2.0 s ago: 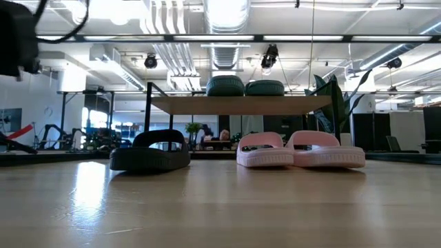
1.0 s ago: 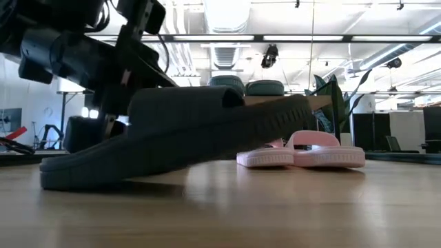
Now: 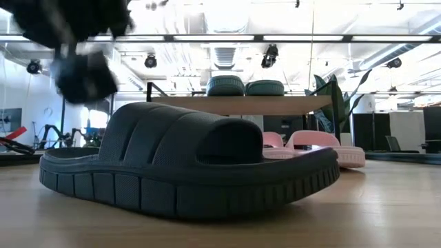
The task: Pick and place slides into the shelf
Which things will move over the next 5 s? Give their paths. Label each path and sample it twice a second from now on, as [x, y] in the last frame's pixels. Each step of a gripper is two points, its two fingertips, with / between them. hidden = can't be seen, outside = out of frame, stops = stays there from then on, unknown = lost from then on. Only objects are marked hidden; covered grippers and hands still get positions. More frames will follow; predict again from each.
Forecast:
black slide sandal: [187, 163] [187, 163] [217, 169] [179, 169] [179, 169] [181, 167] [184, 164] [179, 164] [175, 164] stops
robot's left gripper: [82, 56]/outside [82, 161]/[59, 139] [72, 166]/[39, 132] [66, 141]/[21, 90] [68, 156]/[26, 112] [77, 146]/[35, 100] [80, 146]/[40, 101] [151, 142]/[142, 113] [151, 137]/[141, 105] outside outside
robot's right gripper: outside [253, 33]/[285, 51] [341, 193]/[362, 199] [271, 106]/[281, 108] [302, 78]/[315, 80] [295, 163]/[308, 164] [265, 126]/[276, 127] [286, 65]/[304, 74] [247, 43]/[268, 55] [191, 50]/[206, 62] [125, 72]/[126, 73]

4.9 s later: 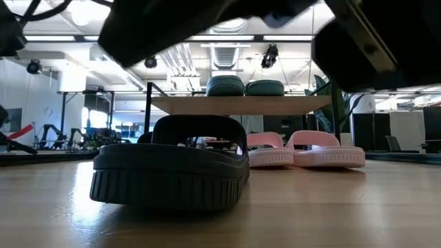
black slide sandal: [175, 164] [175, 164] [179, 164] [194, 157] [203, 154] [211, 151] stops
black slide sandal: [155, 152] [155, 152] [155, 152] [155, 152] [155, 152] [155, 152] [155, 152] [167, 152] stops
robot's left gripper: outside outside outside outside outside [21, 141]/[20, 140] [119, 175]/[119, 174] [158, 168]/[158, 168] [161, 128]/[161, 128] [108, 108]/[108, 108] [111, 97]/[111, 97]
robot's right gripper: [123, 53]/[124, 54] [140, 126]/[142, 127] [155, 181]/[156, 181] [185, 190]/[186, 190] [206, 175]/[207, 175] [206, 143]/[206, 143] [220, 62]/[220, 62] [233, 65]/[234, 65] [245, 87]/[245, 87] [205, 131]/[205, 131] [207, 142]/[208, 142]

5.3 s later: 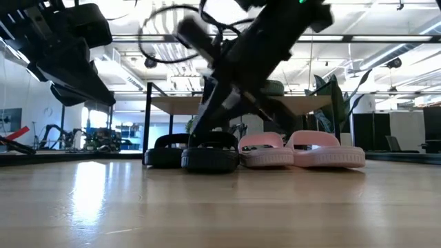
robot's left gripper: [111, 99]/[111, 99] [110, 102]/[110, 101] [112, 102]/[112, 102] [131, 142]/[131, 142] [159, 160]/[159, 160] [153, 149]/[153, 149] [104, 85]/[104, 85] [89, 77]/[89, 77] [89, 95]/[88, 94] stops
robot's right gripper: [194, 136]/[195, 136] [206, 171]/[206, 171] [198, 153]/[198, 153] [191, 121]/[192, 122] [235, 100]/[235, 100] [241, 110]/[242, 110] [198, 147]/[198, 148] [207, 149]/[207, 149] [191, 133]/[191, 134] [267, 161]/[268, 161] [254, 154]/[254, 154]

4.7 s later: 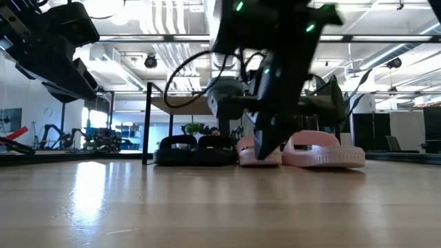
pink slide sandal: [323, 150] [322, 150] [322, 150] [306, 150] [300, 149] stops
robot's left gripper: [91, 94]/[91, 93] [91, 94]/[91, 93] [91, 95]/[91, 95] [92, 95]/[91, 95] [93, 93]/[93, 92] [104, 72]/[103, 72] [177, 14]/[177, 13] [140, 28]/[140, 27] [114, 49]/[114, 49] [105, 49]/[105, 48] [111, 52]/[111, 51]
robot's right gripper: [259, 157]/[259, 157] [246, 150]/[246, 150] [351, 153]/[351, 153] [327, 164]/[327, 163] [307, 151]/[308, 151] [307, 143]/[307, 143] [191, 29]/[191, 29] [271, 47]/[271, 48] [321, 69]/[321, 69] [362, 68]/[362, 68] [354, 43]/[354, 43]

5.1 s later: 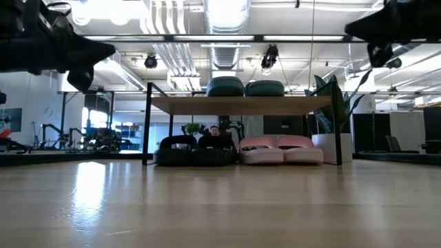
robot's left gripper: [113, 54]/[113, 54] [115, 58]/[115, 58] [116, 62]/[116, 62] stops
robot's right gripper: [344, 32]/[344, 32] [337, 87]/[337, 87] [335, 88]/[335, 89] [335, 88]/[335, 88] [335, 89]/[335, 89] [339, 78]/[339, 78] [340, 71]/[340, 71] [342, 66]/[342, 66] [360, 56]/[360, 57] [363, 54]/[362, 54] [359, 56]/[359, 57]

